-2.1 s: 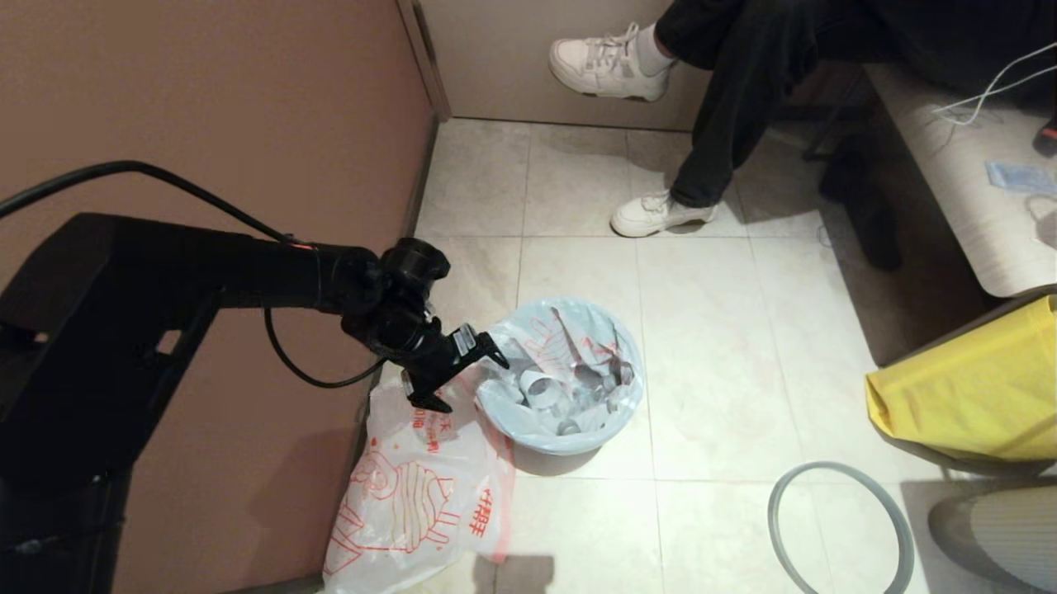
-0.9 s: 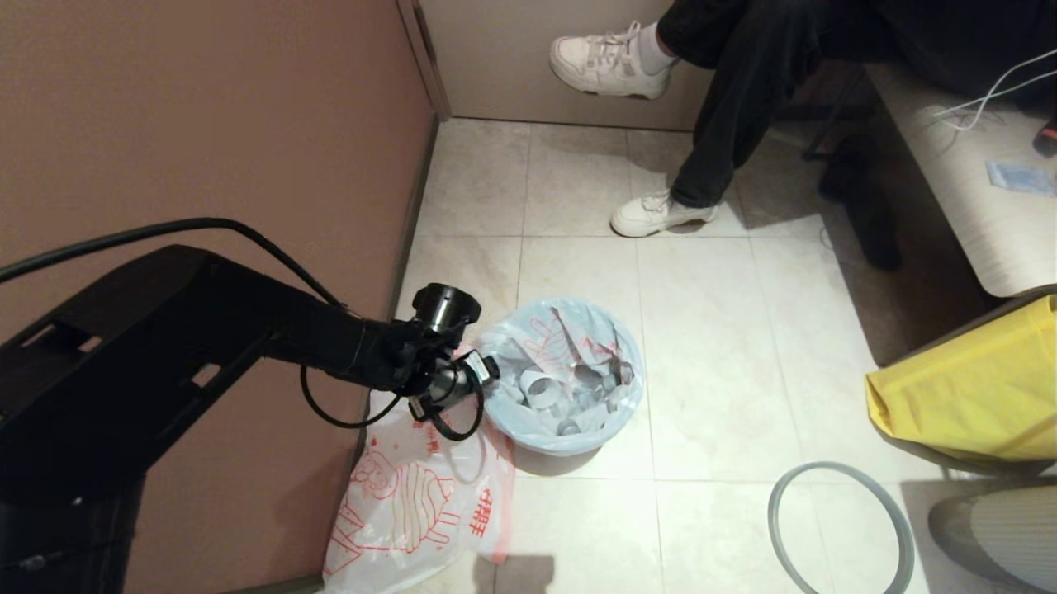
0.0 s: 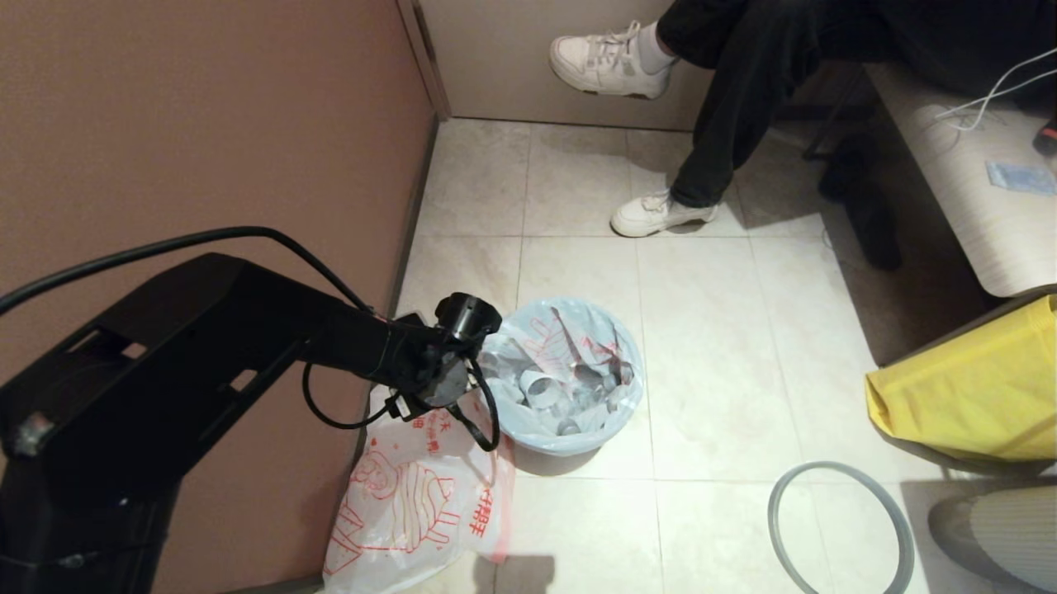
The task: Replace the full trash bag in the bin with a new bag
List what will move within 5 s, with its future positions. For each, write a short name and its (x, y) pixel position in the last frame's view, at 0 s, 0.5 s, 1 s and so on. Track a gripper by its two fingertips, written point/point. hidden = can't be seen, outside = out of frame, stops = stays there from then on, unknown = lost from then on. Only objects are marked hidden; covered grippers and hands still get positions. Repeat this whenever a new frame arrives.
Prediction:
black trash bin: (561, 380) (579, 376) (571, 370) (562, 354) (576, 348) (576, 348) (576, 348) (576, 348) (579, 346) (583, 342) (586, 338)
full white trash bag: (560, 376) (579, 372) (571, 366) (562, 351) (575, 346) (575, 346) (575, 346) (575, 346) (577, 344) (582, 339) (586, 334)
robot's left gripper: (399, 402)/(462, 374) (426, 396)/(481, 372) (426, 417)/(479, 397) (410, 431)/(465, 413) (399, 440)/(455, 419) (419, 443)/(477, 424) (429, 457)/(489, 458) (448, 407)/(503, 423) (452, 401)/(504, 417) (467, 396)/(518, 411) (482, 397)/(533, 412)

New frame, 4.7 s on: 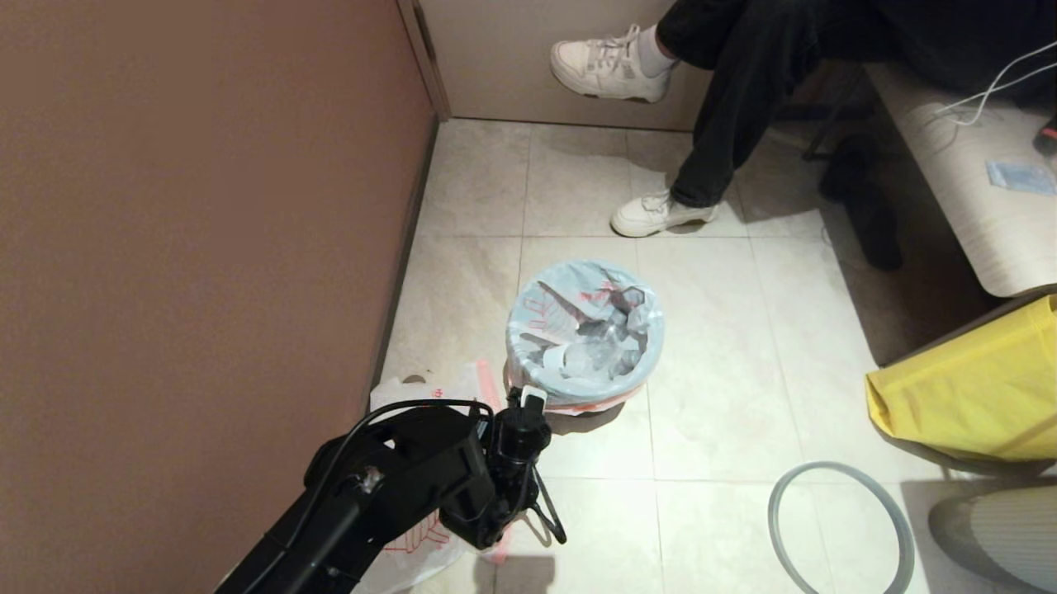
robot's left gripper: (475, 404)/(525, 420) (481, 392)/(533, 400) (462, 390)/(517, 391) (451, 374)/(512, 372) (455, 378)/(518, 380) (436, 405)/(497, 402) (491, 427)/(545, 397) (499, 422)/(539, 380) (502, 404)/(535, 361) (490, 420)/(528, 381) (472, 448)/(519, 416)

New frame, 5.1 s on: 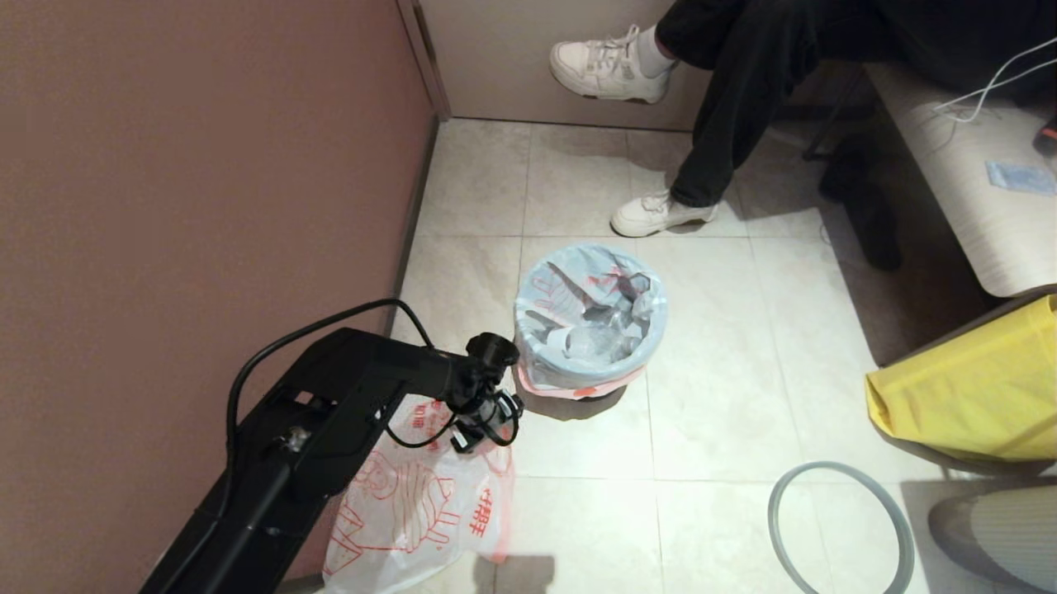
robot's left gripper: (471, 448)/(518, 415) (468, 442)/(518, 408) (480, 407)/(526, 372) (486, 396)/(530, 363) (485, 405)/(530, 374) (493, 407)/(540, 379) (494, 414)/(543, 391) (490, 422)/(539, 400) (489, 400)/(517, 381) (519, 373)/(519, 372) (538, 361)/(539, 360)

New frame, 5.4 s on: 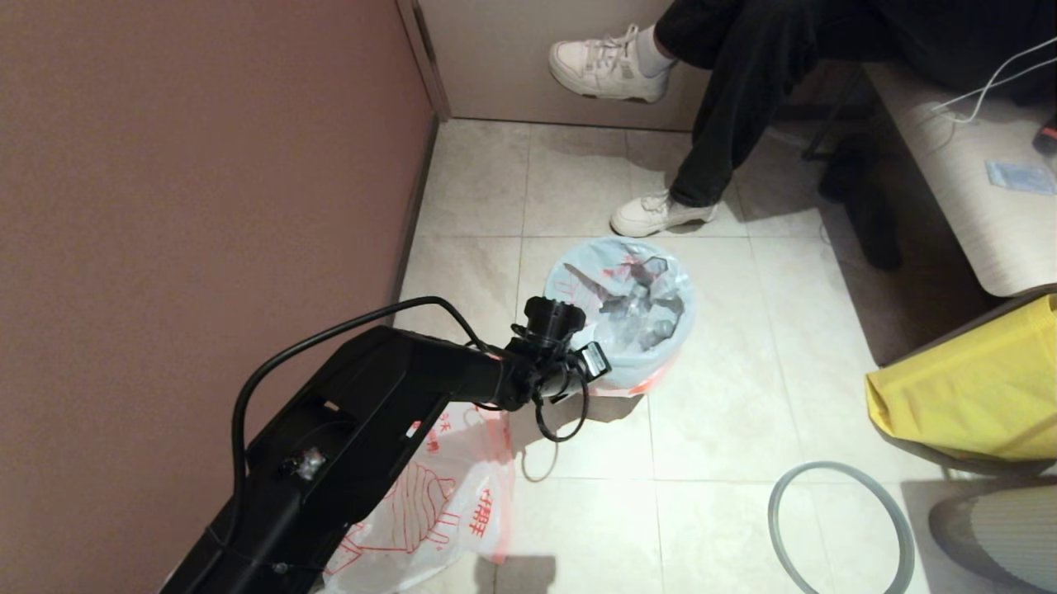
robot's left gripper: (594, 369)/(595, 369) (574, 388)/(575, 388) (545, 405)/(546, 405) (573, 392)/(574, 393) (563, 400)/(592, 413) (559, 387)/(601, 402) (551, 372)/(599, 384) (539, 355)/(590, 364) (547, 358)/(579, 364) (558, 359)/(559, 359) (529, 340)/(530, 340)

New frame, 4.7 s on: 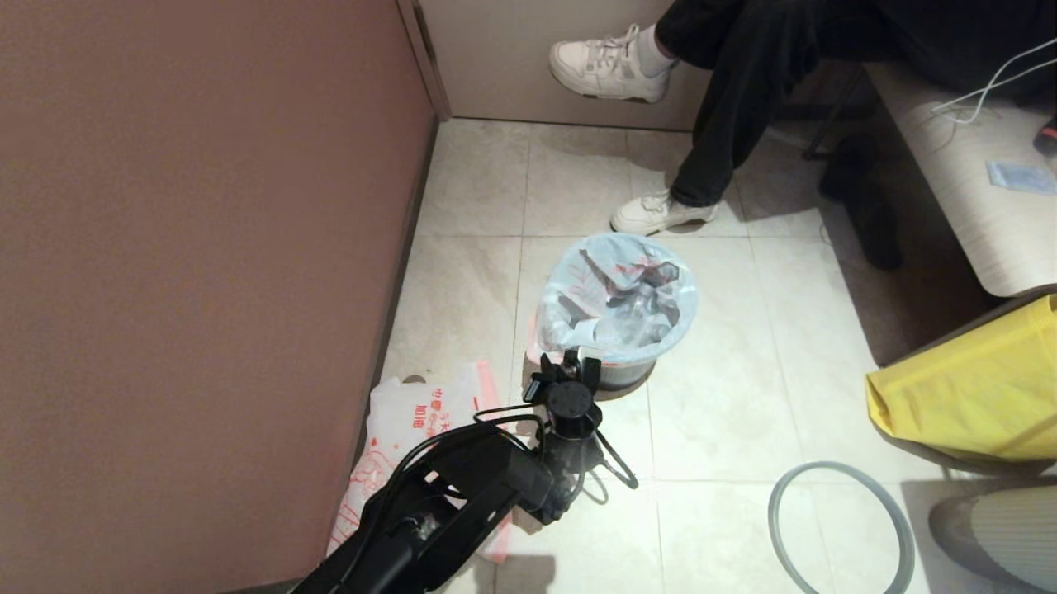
black trash bin: (621, 312) (617, 310) (600, 310) (597, 312) (578, 322) (576, 330) stops
full white trash bag: (614, 302) (607, 299) (593, 297) (597, 294) (578, 304) (576, 316) (577, 313) (579, 306) (578, 297) (559, 260) (520, 198)
robot's left gripper: (545, 356)/(546, 356) (519, 320)/(520, 320) (512, 290)/(513, 290) (521, 267)/(522, 267) (534, 272)/(535, 272) (531, 310)/(532, 311) (557, 281)/(558, 281) (530, 231)/(532, 231) (508, 176)/(509, 176) (467, 108)/(468, 108) outside

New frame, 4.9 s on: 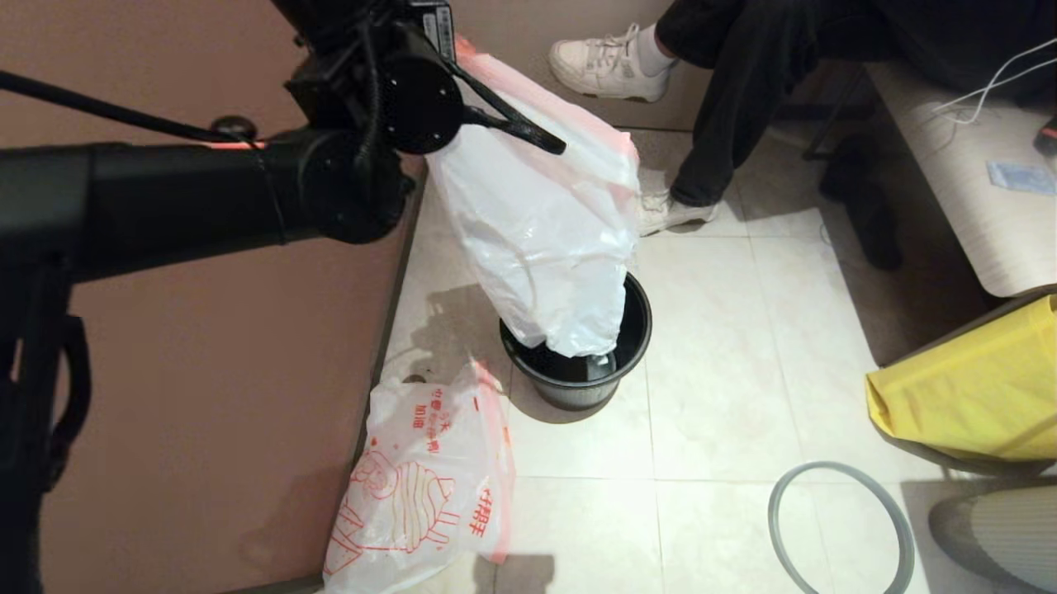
full white trash bag: (533, 201) (431, 175) (406, 201) (451, 272) (449, 288) (446, 283) (433, 283) (435, 286) stops
robot's left gripper: (373, 16)/(375, 16) outside (281, 14)/(283, 14) (342, 169)/(344, 170) (342, 211)/(356, 214) (279, 172)/(335, 179) (287, 174)/(359, 194) (245, 183)/(318, 214) (289, 154)/(355, 203) (340, 187)/(396, 234) (359, 208)/(420, 249)

